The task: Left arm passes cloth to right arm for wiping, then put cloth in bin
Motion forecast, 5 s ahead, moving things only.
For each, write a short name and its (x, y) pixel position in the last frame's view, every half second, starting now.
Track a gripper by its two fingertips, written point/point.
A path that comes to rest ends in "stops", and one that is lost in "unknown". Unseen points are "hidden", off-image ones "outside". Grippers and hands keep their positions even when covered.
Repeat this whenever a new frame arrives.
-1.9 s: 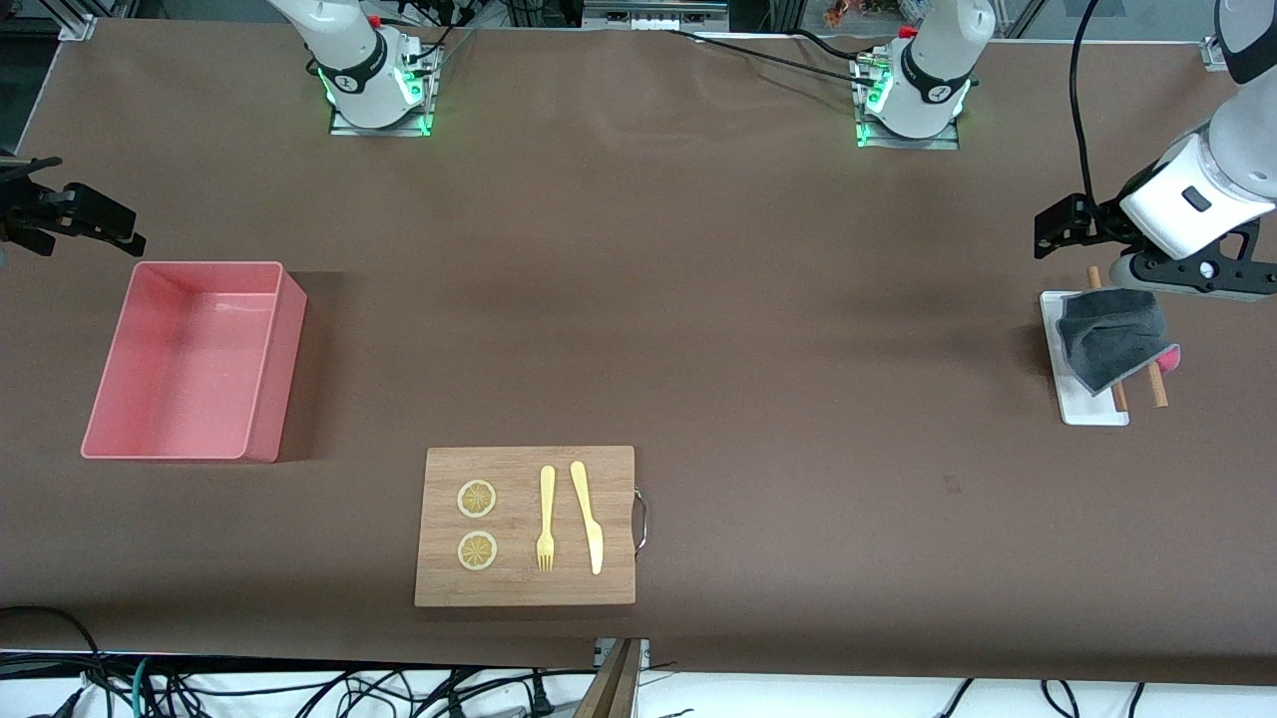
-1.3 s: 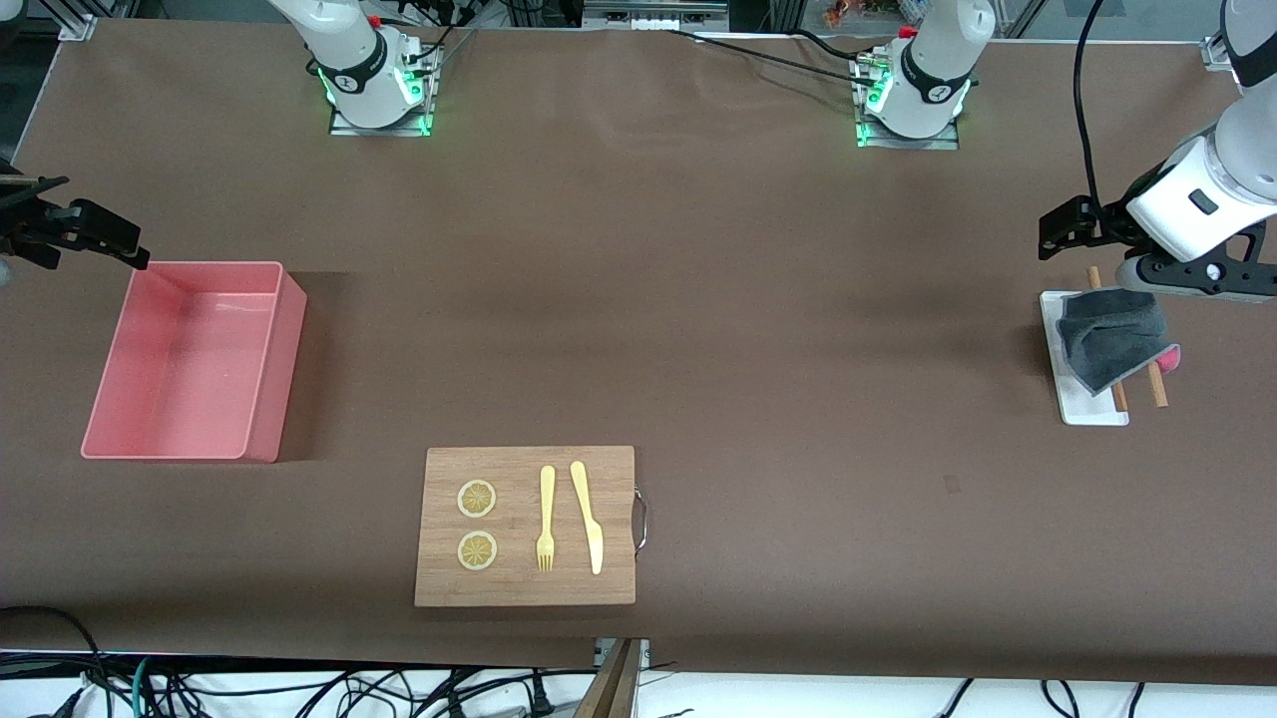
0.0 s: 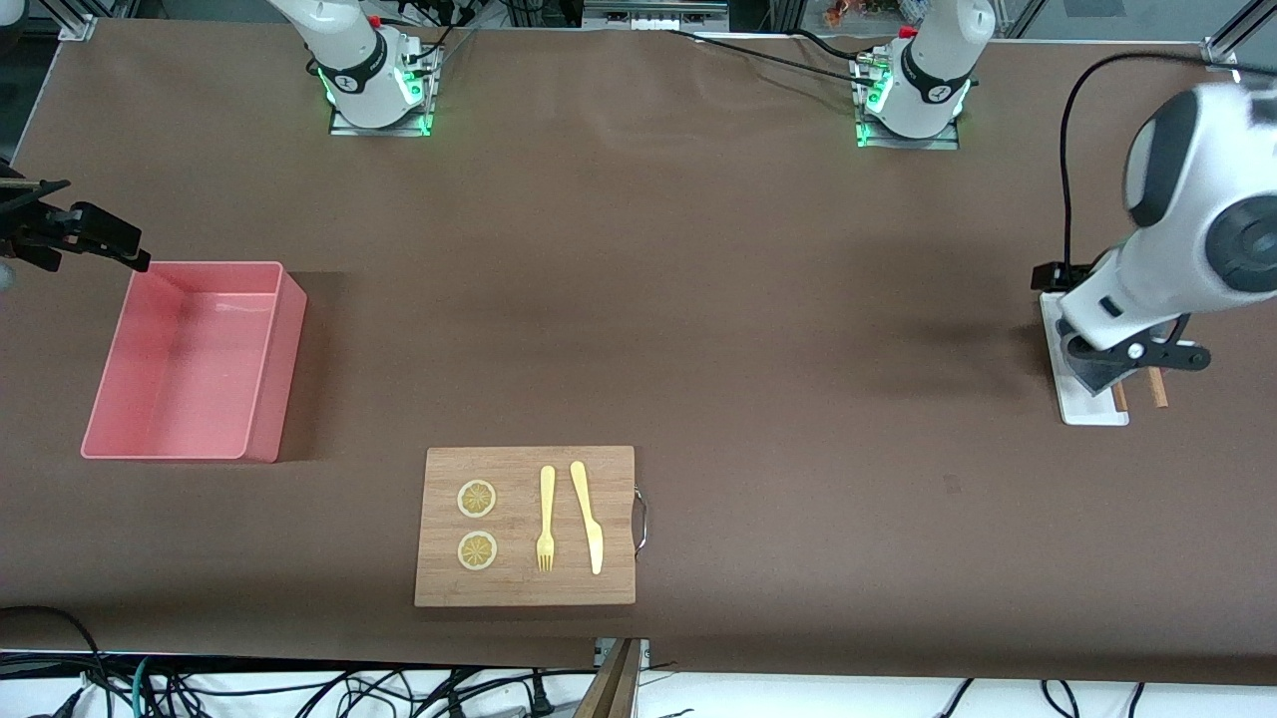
grey and pink cloth: (1113, 335) (1113, 335) (1113, 335) (1113, 335) (1117, 338) (1117, 352) (880, 385) (748, 374) (626, 376) (563, 357) (514, 342)
robot's left gripper: (1052, 285)/(1132, 291) (1038, 342)/(1107, 348) (1036, 367)/(1091, 368) (1064, 364)/(1100, 362) (1089, 362)/(1090, 362) (1034, 374)/(1034, 374) (924, 357)/(925, 357) (762, 355)/(763, 355) (581, 337)/(581, 337) (495, 308)/(496, 307) (494, 309)/(495, 308)
robot's right gripper: (61, 264)/(143, 265) (61, 265)/(142, 265) (62, 265)/(143, 266) (62, 265)/(143, 266) (62, 265)/(143, 266) (62, 265)/(143, 266) (69, 276)/(150, 277) (184, 318)/(243, 326) (302, 360)/(341, 388) (382, 382)/(417, 417) (428, 381)/(458, 420)

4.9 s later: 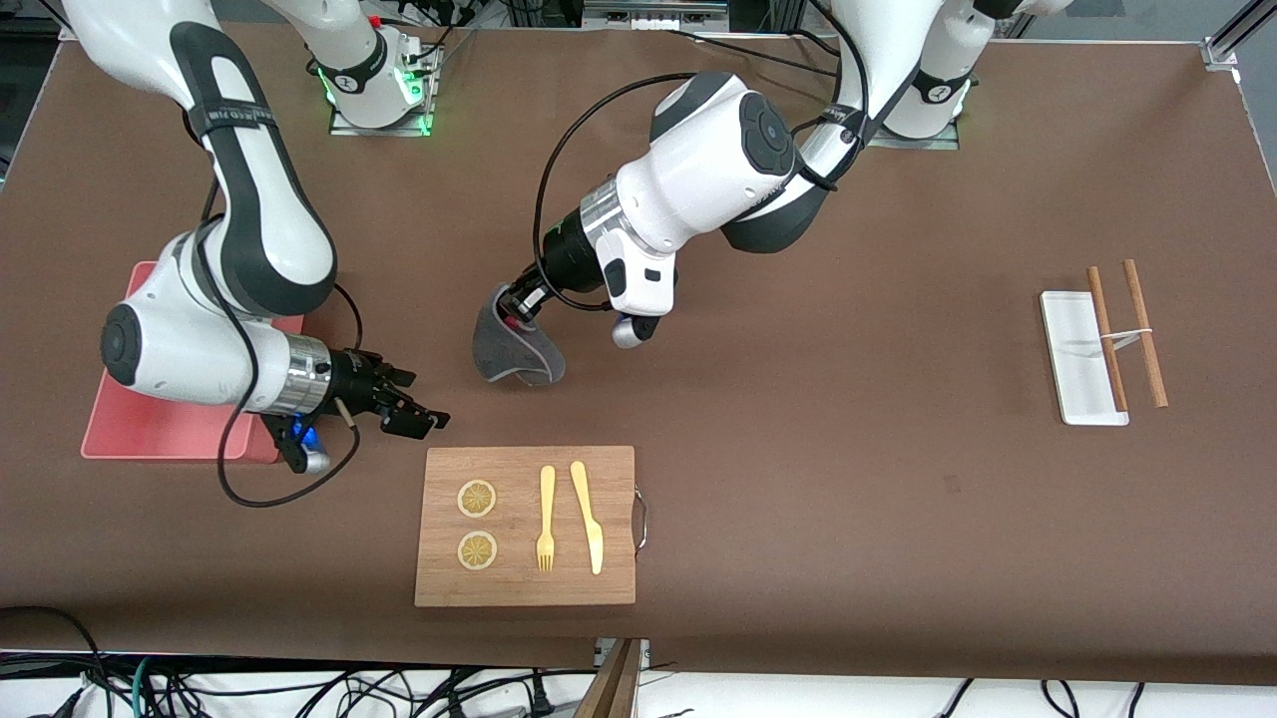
grey and pink cloth: (515, 343) (513, 341) (513, 343) (514, 343) (512, 340) (509, 338) (505, 350) (500, 368) (488, 357) (554, 351) (550, 355)
robot's left gripper: (494, 309)/(495, 308) (494, 309)/(495, 309) (496, 313)/(497, 312) (497, 314)/(497, 313) (497, 314)/(497, 313) (497, 314)/(498, 313) (501, 318)/(501, 318) (515, 336)/(535, 306) (657, 357)/(698, 310) (817, 370)/(878, 337) (992, 359)/(1068, 346)
robot's right gripper: (415, 382)/(446, 420) (458, 377)/(487, 417) (457, 361)/(492, 398) (454, 349)/(493, 384) (459, 335)/(497, 365) (470, 328)/(488, 342) (475, 331)/(476, 331) (474, 331)/(475, 332) (473, 330)/(474, 330) (534, 317)/(535, 317) (540, 327)/(541, 328)

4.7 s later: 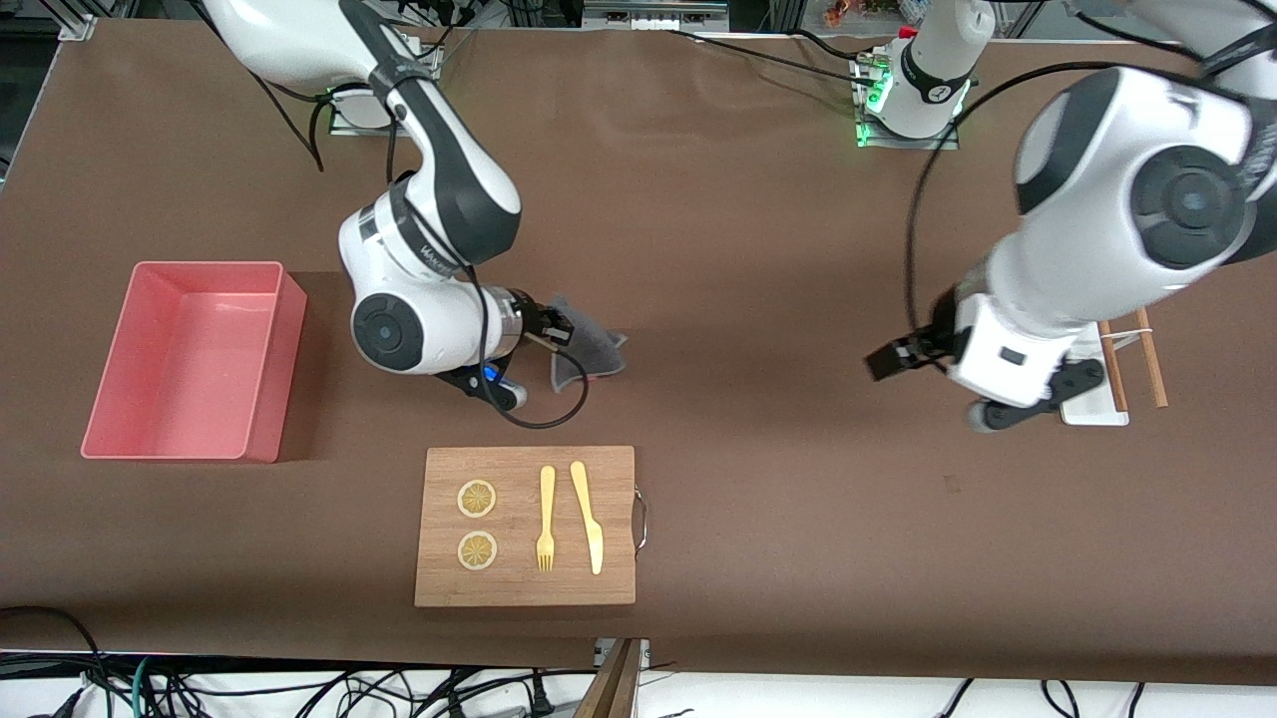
grey and pink cloth: (585, 345) (534, 360) (484, 374) (409, 384) (374, 381) (431, 389) (504, 388) (530, 371) (459, 371) (388, 371) (286, 347)
robot's left gripper: (876, 369)/(942, 342) (1015, 358)/(1092, 351) (1070, 327)/(1155, 330) (1045, 282)/(1122, 287) (1051, 288)/(1129, 292) (1039, 278)/(1116, 281) stops
robot's right gripper: (555, 314)/(556, 314) (517, 339)/(518, 339) (427, 365)/(428, 365) (341, 372)/(342, 372) (310, 370)/(311, 370) (442, 366)/(443, 366) (543, 353)/(544, 354) (507, 363)/(508, 363) (394, 370)/(395, 370) (316, 365)/(317, 365) (242, 323)/(243, 323)

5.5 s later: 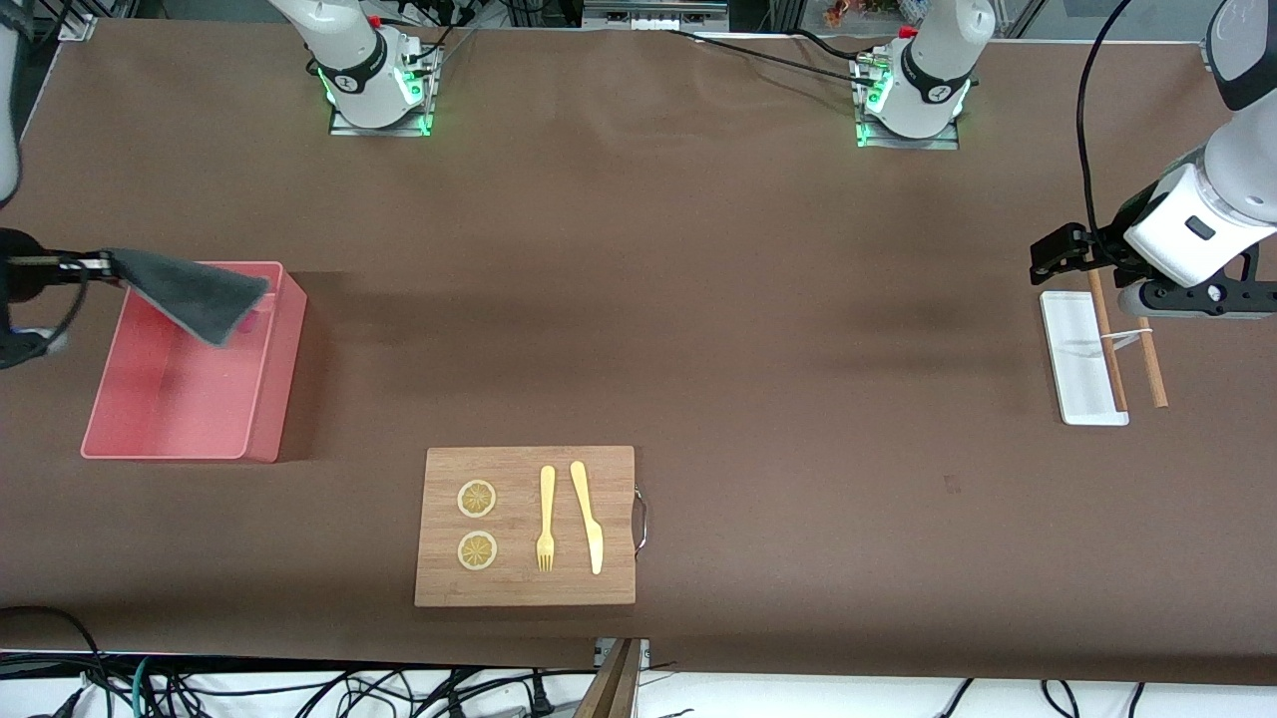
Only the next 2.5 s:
grey and pink cloth: (196, 295) (181, 328) (200, 346) (215, 351) (208, 366) (208, 381)
robot's right gripper: (120, 271)/(121, 271) (106, 303)/(107, 303) (164, 346)/(165, 346) (144, 369)/(174, 364) (74, 294)/(146, 293) (57, 250)/(141, 250)

